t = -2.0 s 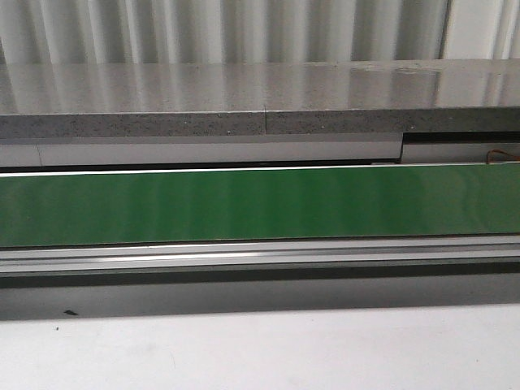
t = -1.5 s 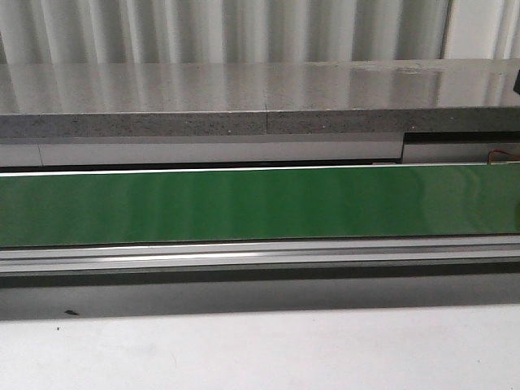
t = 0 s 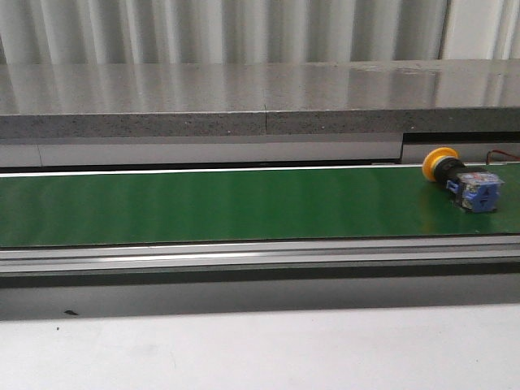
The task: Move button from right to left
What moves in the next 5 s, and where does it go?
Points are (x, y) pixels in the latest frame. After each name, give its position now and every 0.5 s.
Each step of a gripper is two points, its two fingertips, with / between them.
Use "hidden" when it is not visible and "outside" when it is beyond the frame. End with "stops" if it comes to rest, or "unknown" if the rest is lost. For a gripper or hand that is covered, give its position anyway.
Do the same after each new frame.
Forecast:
yellow push button with blue base: (463, 180) (427, 181) (390, 182) (353, 183) (318, 184) (283, 184) (247, 186) (211, 187) (174, 188) (137, 188) (110, 180)
robot's left gripper: outside outside outside outside outside outside outside (57, 153)/(126, 109) (107, 185)/(178, 161) (94, 215)/(169, 205) (103, 222)/(136, 219)

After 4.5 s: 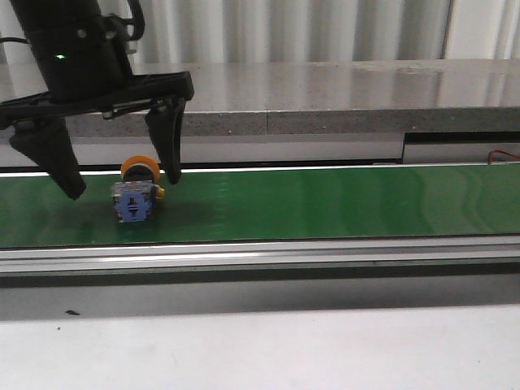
yellow push button with blue base: (137, 188) (110, 180) (63, 160) hidden hidden hidden hidden hidden hidden hidden hidden
robot's left gripper: (94, 215)/(169, 205) (103, 222)/(136, 219) (49, 190)/(83, 188) outside outside outside outside outside outside outside outside

